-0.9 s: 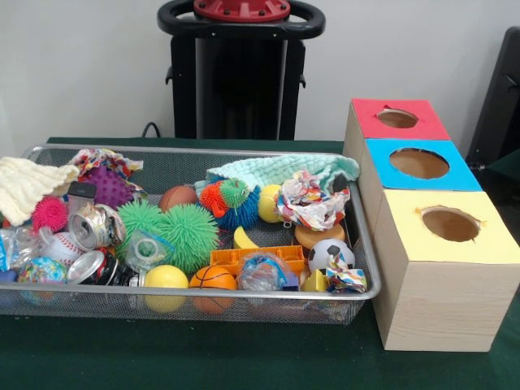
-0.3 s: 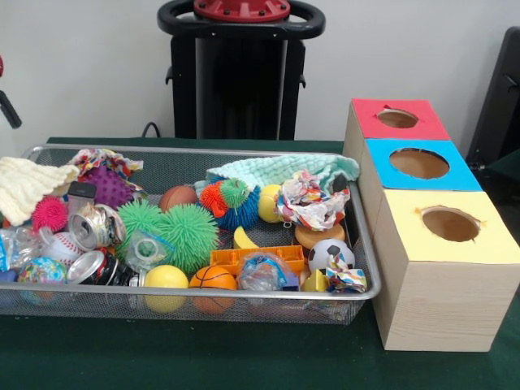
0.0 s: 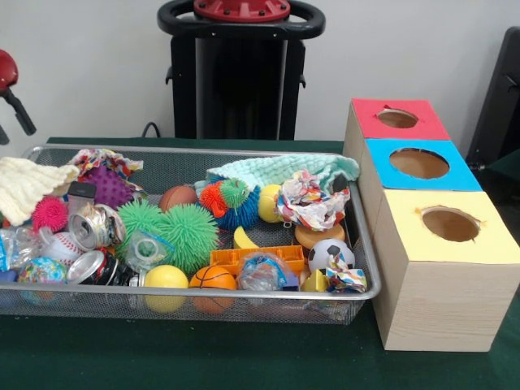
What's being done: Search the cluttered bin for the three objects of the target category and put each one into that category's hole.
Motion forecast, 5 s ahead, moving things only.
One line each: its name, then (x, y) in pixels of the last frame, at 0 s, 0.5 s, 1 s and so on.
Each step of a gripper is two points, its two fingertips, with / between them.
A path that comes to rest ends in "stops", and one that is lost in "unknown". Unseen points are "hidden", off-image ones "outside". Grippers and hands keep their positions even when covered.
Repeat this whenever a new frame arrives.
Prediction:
gripper: (28, 137)/(7, 145) (77, 154)/(53, 163) (134, 163)/(109, 172) (173, 185)/(145, 194) (216, 202)/(188, 211) (222, 208)/(192, 217) (212, 210)/(180, 217) (248, 214)/(215, 222) (272, 221)/(240, 230) (283, 233)/(253, 242) (289, 246)/(258, 254)

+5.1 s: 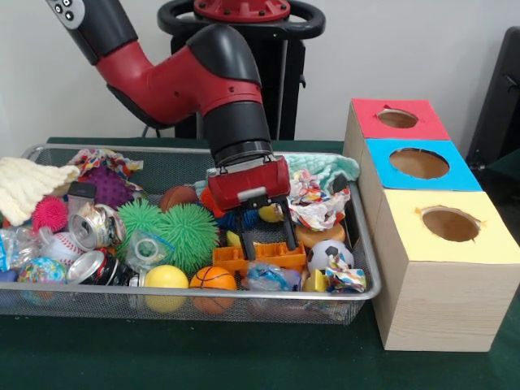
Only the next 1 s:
gripper: (291, 248)/(260, 256) (293, 257)/(262, 265) (290, 272)/(261, 279)

